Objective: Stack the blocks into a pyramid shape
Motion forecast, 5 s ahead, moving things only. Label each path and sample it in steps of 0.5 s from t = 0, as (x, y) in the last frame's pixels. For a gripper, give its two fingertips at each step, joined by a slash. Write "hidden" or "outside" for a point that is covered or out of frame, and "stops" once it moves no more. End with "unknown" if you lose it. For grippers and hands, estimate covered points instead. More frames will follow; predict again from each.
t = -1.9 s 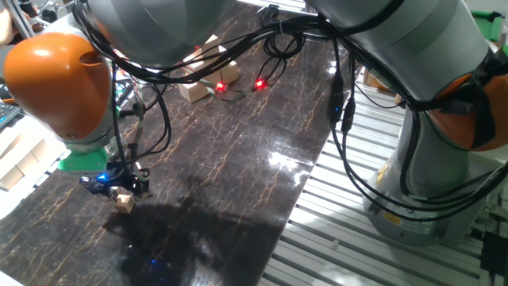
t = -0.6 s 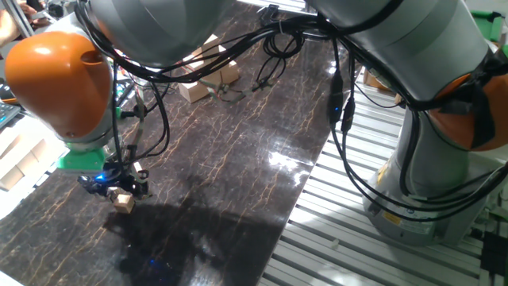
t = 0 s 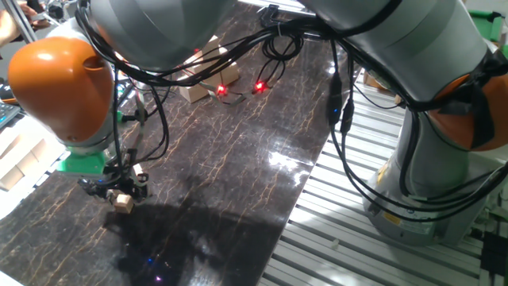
small wooden cube: (124, 203) (124, 203) (124, 203) (123, 198) (124, 186) (129, 178) (133, 175) stops
gripper: (110, 199)/(134, 200) (111, 200)/(134, 202) (112, 202)/(134, 203) (116, 201)/(130, 201) (114, 190)/(128, 188) (119, 181)/(133, 179) (125, 178)/(138, 174) stops

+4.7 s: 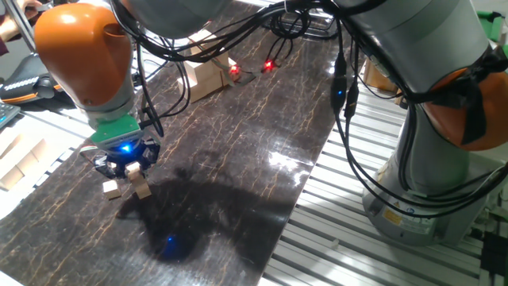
gripper: (128, 179)/(141, 174) (128, 179)/(142, 174) (127, 179)/(142, 173) (127, 178)/(143, 173) (123, 177)/(144, 170) (116, 166)/(139, 159) (108, 161)/(131, 154) (108, 163)/(128, 156) (107, 164)/(128, 158) stops

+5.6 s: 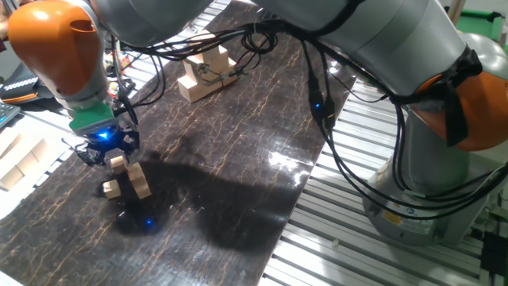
small wooden cube: (119, 165) (119, 165) (119, 165) (119, 165) (119, 164) (118, 157) (123, 154) (128, 158) (131, 162) stops
gripper: (107, 166)/(126, 159) (107, 167)/(126, 159) (106, 165)/(125, 157) (106, 167)/(125, 160) (109, 167)/(124, 161) (109, 160)/(121, 155) (113, 155)/(125, 150) (120, 160)/(132, 155) (123, 164)/(135, 158) stops

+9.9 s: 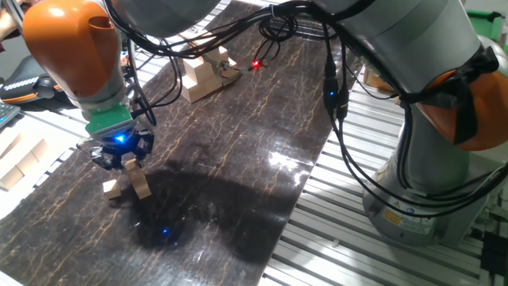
gripper: (125, 170)/(138, 165) (125, 170)/(138, 165) (125, 170)/(138, 165) (125, 170)/(138, 165) (119, 168)/(141, 160) (110, 160)/(133, 152) (100, 165)/(123, 158) (97, 167)/(121, 163) (106, 168)/(115, 168) stops

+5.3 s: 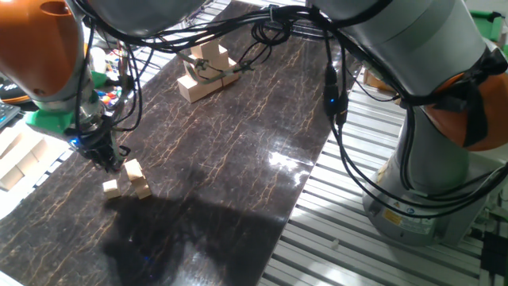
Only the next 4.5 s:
gripper: (108, 167)/(114, 168) (111, 168)/(111, 168) (110, 169)/(110, 169) (106, 173)/(106, 174) (102, 173)/(108, 185) (103, 172)/(111, 193) (106, 174)/(111, 196) (108, 178)/(113, 198) (110, 183)/(113, 192) (111, 172)/(115, 182)

